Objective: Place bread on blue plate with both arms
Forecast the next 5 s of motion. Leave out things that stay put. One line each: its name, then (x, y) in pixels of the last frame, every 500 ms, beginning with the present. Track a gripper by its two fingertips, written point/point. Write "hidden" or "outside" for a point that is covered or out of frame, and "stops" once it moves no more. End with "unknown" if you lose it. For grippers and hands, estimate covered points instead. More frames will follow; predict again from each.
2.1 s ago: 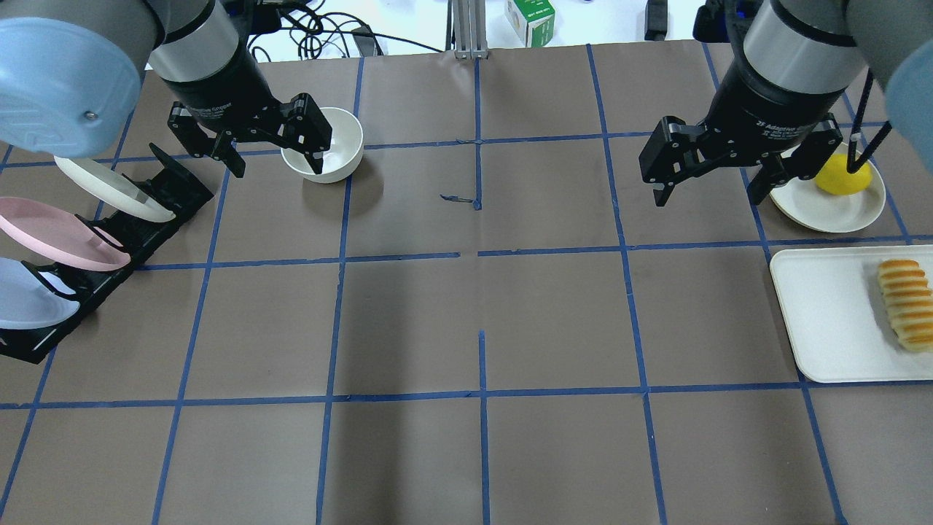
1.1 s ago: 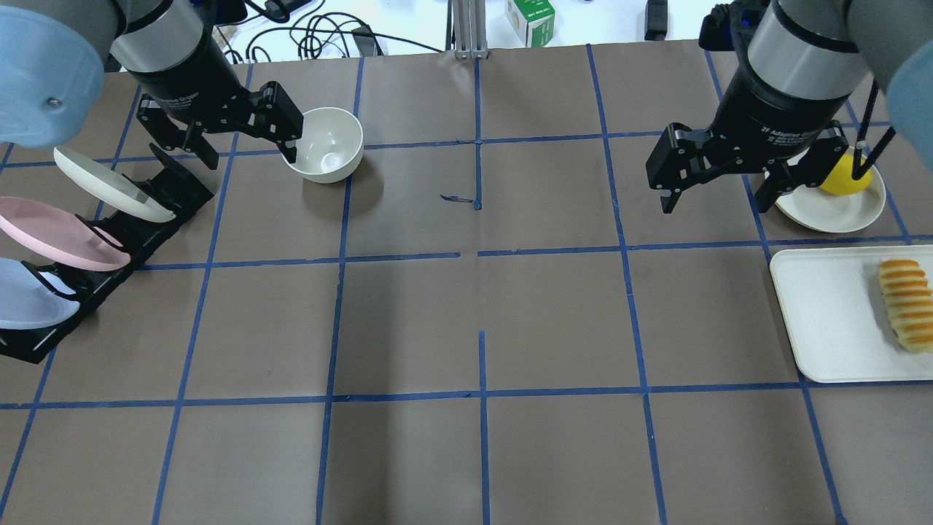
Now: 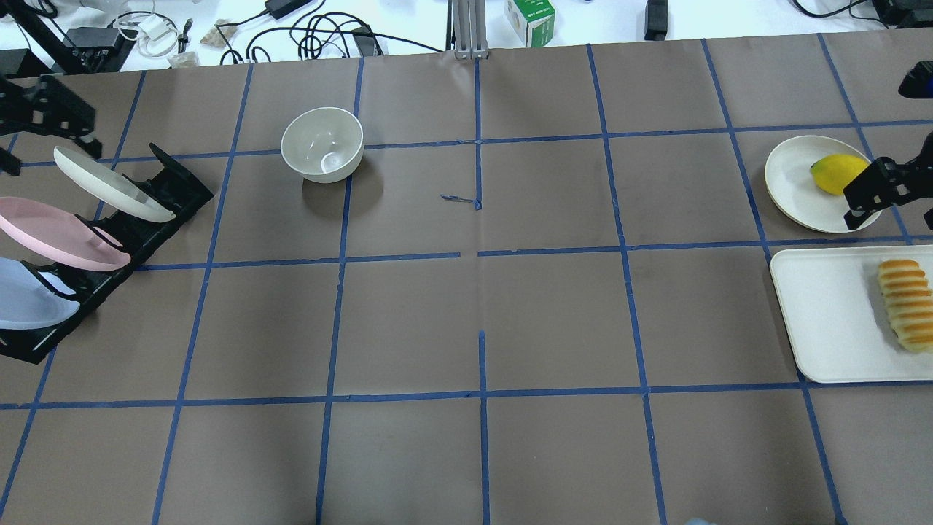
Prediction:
blue plate: (17, 293) (17, 293) (17, 293) (17, 293) (17, 293) (17, 292) (13, 289) (3, 282) (0, 275) (26, 283) (125, 265)
ridged golden bread: (908, 303) (908, 303) (908, 303) (908, 303) (908, 303) (910, 303) (919, 296) (930, 281) (927, 271) (906, 265) (875, 260)
robot's left gripper: (20, 173)/(94, 156) outside outside outside outside outside outside outside outside outside (41, 269)/(41, 269)
robot's right gripper: (852, 223)/(927, 223) (911, 243)/outside (901, 263)/outside (892, 283)/outside (888, 291)/outside (889, 295)/(927, 292) (915, 288)/(923, 287) outside (925, 263)/(932, 262) (897, 251)/(903, 250) (866, 246)/(873, 244)

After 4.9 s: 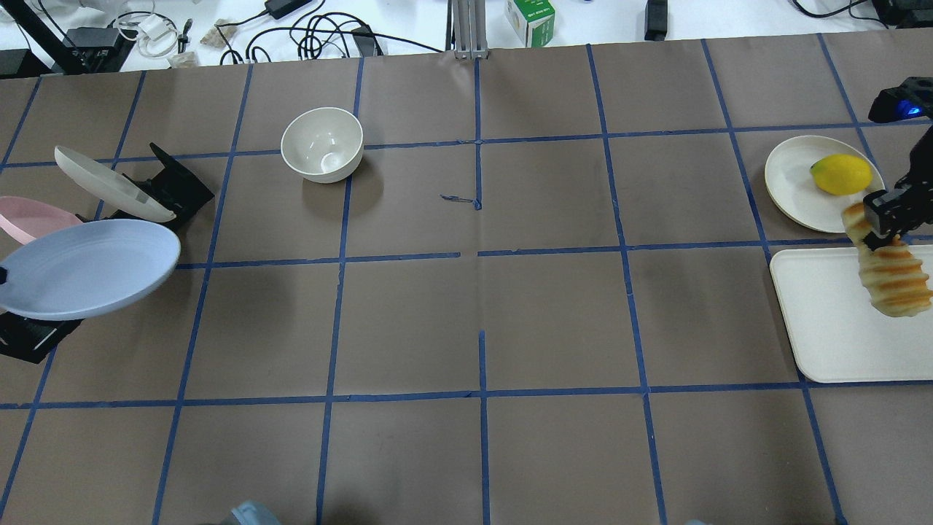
blue plate: (86, 270) (265, 248) (414, 243) (465, 263) (473, 269) stops
ridged golden bread: (888, 261) (826, 257) (761, 256) (680, 273) (608, 272) (546, 274) (505, 272) (475, 267) (462, 275) (454, 278) (452, 275)
robot's left gripper: outside (202, 223)/(202, 223) (357, 235)/(357, 235) (415, 253)/(415, 253) (404, 247)/(425, 248) (341, 224)/(390, 228) (250, 208)/(313, 218) (220, 198)/(293, 205) (230, 195)/(305, 192) (238, 199)/(311, 194) (242, 200)/(315, 196)
robot's right gripper: (873, 246)/(879, 245) (824, 242)/(831, 241) (750, 238)/(757, 238) (671, 250)/(679, 250) (605, 248)/(613, 247) (536, 250)/(543, 249) (498, 249)/(505, 249) (473, 244)/(479, 244) (458, 255)/(464, 255) (448, 261)/(475, 261) (458, 245)/(497, 243)

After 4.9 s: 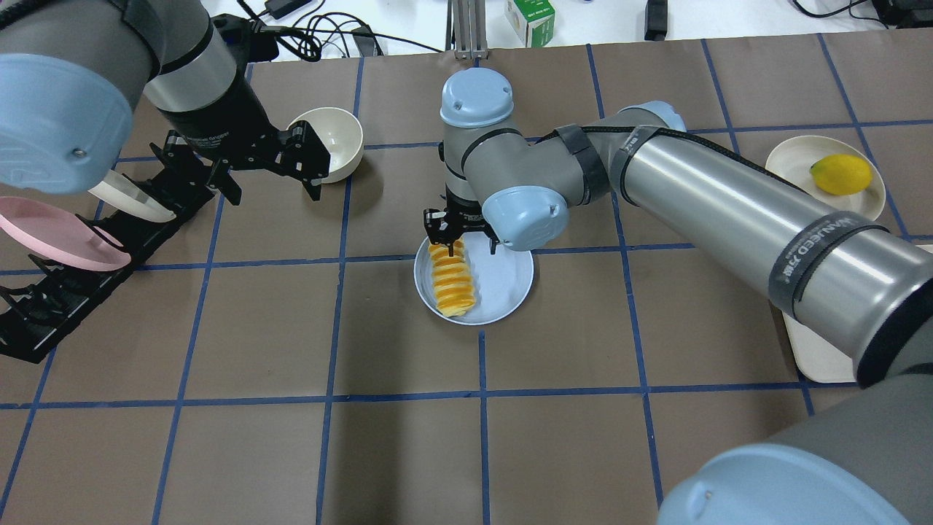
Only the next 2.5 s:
robot's right gripper: (455, 253)/(489, 251) (502, 214)/(562, 211) (588, 195)/(656, 191) (641, 196)/(720, 192) stops

